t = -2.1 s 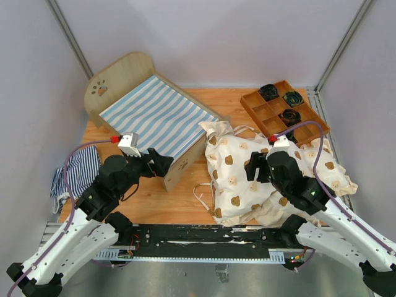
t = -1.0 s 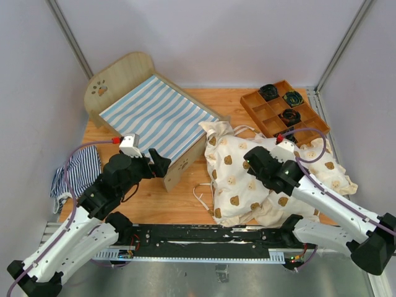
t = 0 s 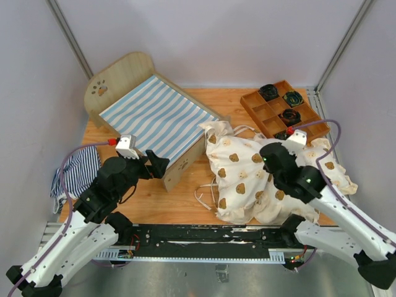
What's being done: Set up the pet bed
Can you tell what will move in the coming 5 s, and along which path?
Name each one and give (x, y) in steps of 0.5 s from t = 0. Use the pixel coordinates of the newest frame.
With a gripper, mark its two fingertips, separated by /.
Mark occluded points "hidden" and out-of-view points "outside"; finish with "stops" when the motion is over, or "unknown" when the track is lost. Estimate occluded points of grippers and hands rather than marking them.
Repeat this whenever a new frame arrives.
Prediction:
large bear-print cushion with ties: (257, 175) (248, 176) (230, 183) (230, 208) (229, 212) (230, 209) (204, 158) (182, 122) (173, 119) (164, 116) (159, 115)
robot's left gripper: (149, 158)/(168, 159) (151, 132)/(171, 133) (178, 137)/(194, 141) (193, 156)/(207, 159) (212, 169)/(227, 173) (222, 160)/(222, 160) (189, 101)/(189, 101) (147, 92)/(147, 92) (129, 97)/(129, 97) (127, 98)/(127, 98) (116, 110)/(132, 96)
robot's right gripper: (272, 157)/(272, 158) (261, 133)/(261, 133) (234, 169)/(234, 169) (234, 196)/(234, 196) (239, 201)/(239, 201) (245, 192)/(245, 191) (238, 133)/(238, 133) (199, 91)/(199, 91) (176, 83)/(176, 83) (171, 78)/(174, 73) (205, 101)/(218, 96)

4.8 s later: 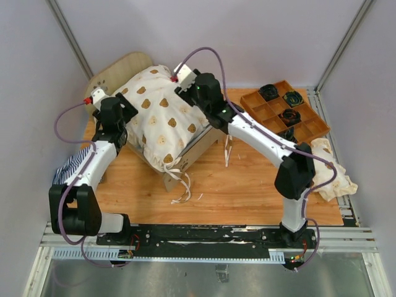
large bear-print cushion with ties: (159, 115) (159, 115) (159, 115) (161, 116) (177, 120) (185, 125) (186, 126) (186, 126) (186, 126) (186, 125) (187, 121)
wooden pet bed with striped base: (155, 120) (155, 120) (155, 120) (156, 121) (168, 126) (178, 131) stops
robot's left gripper: (116, 116)/(130, 105) (127, 123)/(144, 112) (135, 145)/(153, 140) (134, 146)/(152, 142) (132, 148)/(149, 143) (149, 150)/(164, 149) (177, 154)/(191, 158) (203, 170)/(216, 177) (203, 168)/(213, 172) (204, 162)/(204, 162) (202, 149)/(202, 149)
robot's right gripper: (187, 90)/(196, 81) (216, 124)/(228, 127) (203, 139)/(212, 145) (198, 144)/(201, 146) (222, 141)/(227, 142) (237, 141)/(242, 141) (241, 157)/(251, 155) (235, 183)/(241, 180) (233, 185)/(239, 182) (235, 182)/(237, 181) (231, 185)/(235, 182)

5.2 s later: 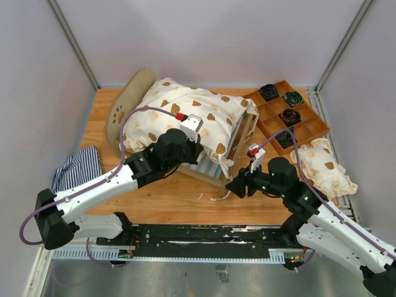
robot's left gripper: (203, 147)/(203, 147) (204, 149)/(204, 149) (198, 144)/(209, 149) (210, 167)/(220, 173) (210, 162)/(210, 162) (208, 157)/(208, 157) (212, 148)/(213, 152) (208, 150)/(213, 160) (217, 159)/(223, 169) (208, 148)/(208, 148) (205, 139)/(205, 139)
robot's right gripper: (226, 185)/(233, 180) (227, 172)/(228, 171) (228, 160)/(228, 160) (231, 156)/(232, 156) (233, 156)/(233, 156) (239, 148)/(239, 148) (240, 143)/(240, 143) (240, 138)/(240, 138) (238, 138)/(238, 138) (241, 137)/(241, 137) (230, 141)/(230, 141)

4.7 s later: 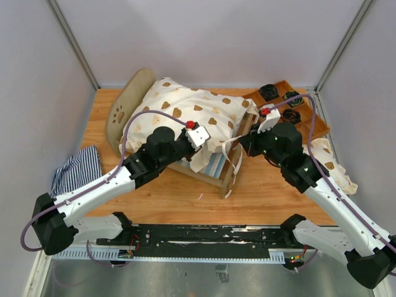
robot's left gripper: (205, 140)/(205, 140) (202, 137)/(202, 137) (200, 134)/(200, 134) (199, 133)/(199, 133) (198, 133)/(198, 133) (198, 132)/(198, 132) (197, 132)/(197, 132) (197, 134)/(197, 134) (195, 135)/(195, 135) (194, 135)/(194, 135) (195, 142)/(195, 142)
robot's right gripper: (240, 138)/(240, 138) (224, 134)/(224, 134) (220, 128)/(220, 128) (217, 127)/(217, 127) (212, 129)/(212, 129) (212, 129)/(212, 130) (215, 138)/(215, 138) (220, 147)/(220, 147) (208, 151)/(208, 151) (216, 155)/(217, 155) (225, 169)/(232, 168)

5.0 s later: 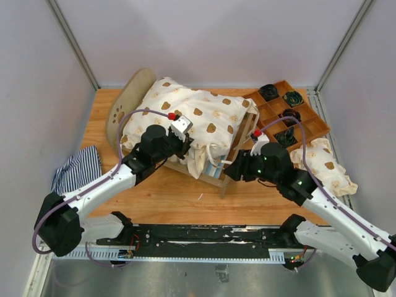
large bear-print cushion with ties: (186, 124) (186, 124) (185, 125) (182, 126) (178, 126) stops
wooden pet bed with striped base: (179, 132) (179, 132) (178, 132) (175, 132) (172, 131) stops
robot's right gripper: (225, 171)/(233, 169) (221, 178)/(234, 176) (227, 168)/(233, 167) (232, 165)/(238, 163) (233, 156)/(238, 154) (234, 154)/(246, 152) (225, 176)/(233, 177) (223, 174)/(230, 176) (223, 175)/(231, 178) (226, 176)/(233, 178) (227, 177)/(232, 179)

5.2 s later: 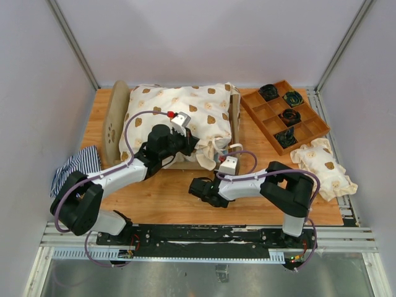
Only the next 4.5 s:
robot's left gripper: (201, 141)/(201, 141) (188, 138)/(195, 141) (188, 170)/(192, 175) (204, 184)/(208, 190) (212, 187)/(212, 188) (210, 190)/(210, 190) (214, 200)/(214, 200) (215, 201)/(215, 201) (213, 206)/(213, 206) (213, 207)/(213, 207)
robot's right gripper: (228, 178)/(228, 178) (218, 184)/(218, 184) (213, 181)/(213, 181) (210, 181)/(210, 181) (211, 182)/(211, 182) (228, 159)/(238, 156) (253, 150)/(260, 148) (239, 153)/(247, 149) (249, 144)/(250, 144) (247, 155)/(254, 152)

